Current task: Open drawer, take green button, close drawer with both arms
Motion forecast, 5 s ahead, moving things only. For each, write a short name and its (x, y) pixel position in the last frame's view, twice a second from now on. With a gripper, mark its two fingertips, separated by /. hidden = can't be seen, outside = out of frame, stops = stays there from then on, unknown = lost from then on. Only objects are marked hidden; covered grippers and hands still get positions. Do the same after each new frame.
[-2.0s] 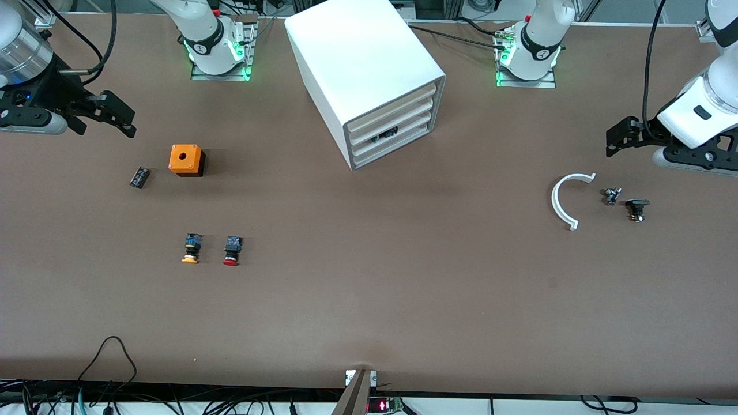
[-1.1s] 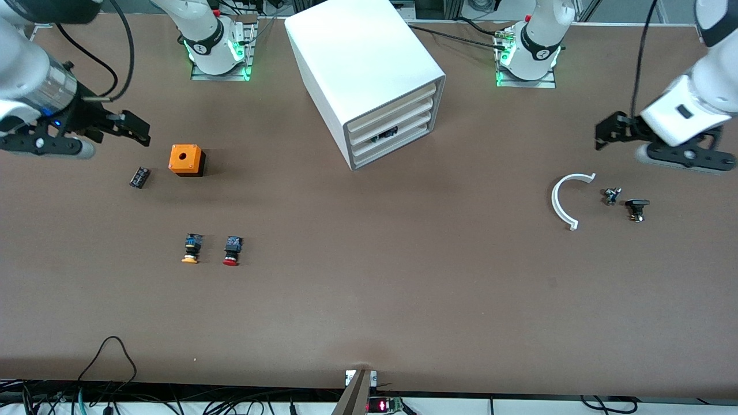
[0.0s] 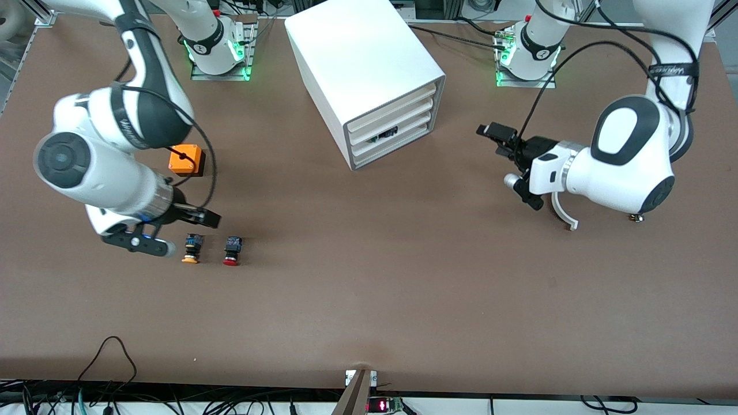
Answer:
white bottom drawer: (376, 116) (376, 116) (376, 116) (376, 116) (376, 116) (376, 116) (386, 130) (404, 154) (411, 163) stops
green button: (384, 135) (384, 135) (384, 135) (384, 135) (384, 135) (384, 135) (394, 151) (412, 181) (420, 191) stops
robot's left gripper: (478, 129)/(496, 148) (436, 145)/(448, 159) (421, 137)/(427, 150) (412, 129)/(416, 139) (409, 124)/(412, 133) (409, 126)/(410, 128) (417, 141)/(418, 144) (443, 178)/(444, 181) (450, 188)/(453, 197) (473, 187)/(480, 206) (521, 187)/(539, 206)
robot's right gripper: (177, 214)/(213, 223) (208, 216)/(242, 230) (234, 204)/(267, 222) (259, 195)/(288, 217) (278, 189)/(305, 214) (299, 191)/(323, 219) (321, 196)/(342, 224) (367, 181)/(386, 210) (394, 169)/(414, 195) (409, 168)/(429, 192) (413, 176)/(432, 198)

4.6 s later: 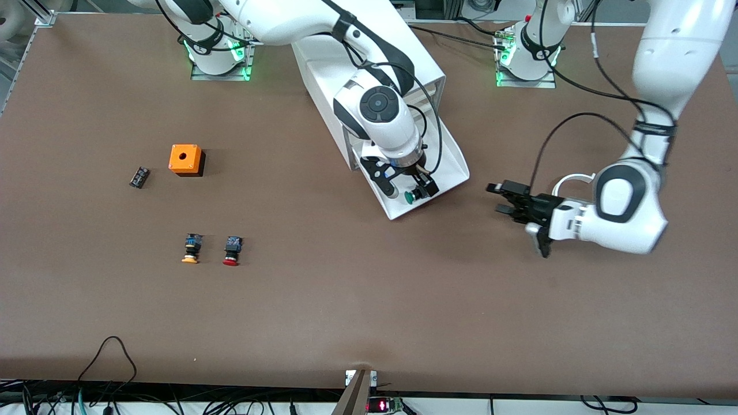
green button: (420, 191) (420, 192) (420, 192) (419, 193) (404, 201) (364, 217) (312, 237) (274, 251) stops
robot's left gripper: (486, 188)/(495, 206) (531, 187)/(553, 205) (590, 198)/(632, 217) (610, 211)/(658, 223) (604, 215)/(652, 220) (595, 214)/(642, 214) (522, 221)/(560, 212) (455, 224)/(484, 212) (429, 207)/(457, 195) (431, 211)/(458, 199) (424, 206)/(451, 194)
robot's right gripper: (411, 169)/(430, 192) (413, 176)/(431, 199) (415, 182)/(429, 199) (420, 186)/(428, 195) (413, 192)/(422, 202) (356, 213)/(369, 221) (300, 237)/(314, 240) (265, 247)/(278, 248) (261, 247)/(274, 248) (264, 246)/(277, 247) (249, 252)/(279, 254)

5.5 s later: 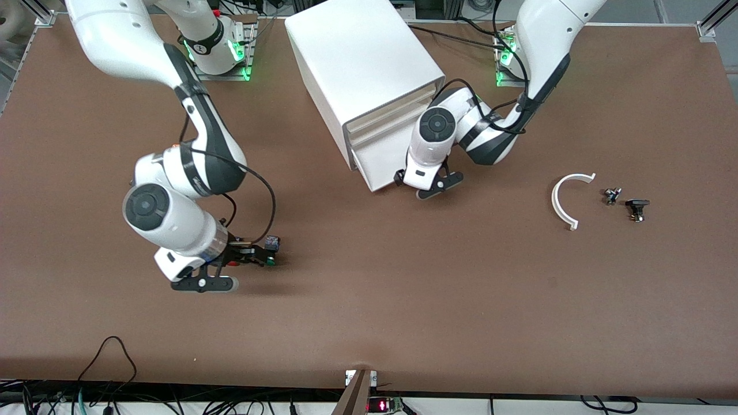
white bottom drawer: (392, 137) (384, 126) (377, 117) stops
robot's left gripper: (404, 181)/(430, 169) (393, 166)/(420, 155) (384, 156)/(411, 145) (381, 148)/(407, 137) (381, 147)/(407, 136) (397, 160)/(425, 150) (453, 181)/(488, 176) (519, 191)/(561, 197) (602, 180)/(649, 192) (612, 158)/(661, 167) (616, 152)/(665, 161)
robot's right gripper: (225, 263)/(260, 263) (167, 249)/(206, 252) (99, 204)/(141, 208) (89, 167)/(133, 171) (81, 151)/(127, 153) (80, 140)/(126, 141) (76, 140)/(122, 142) stops

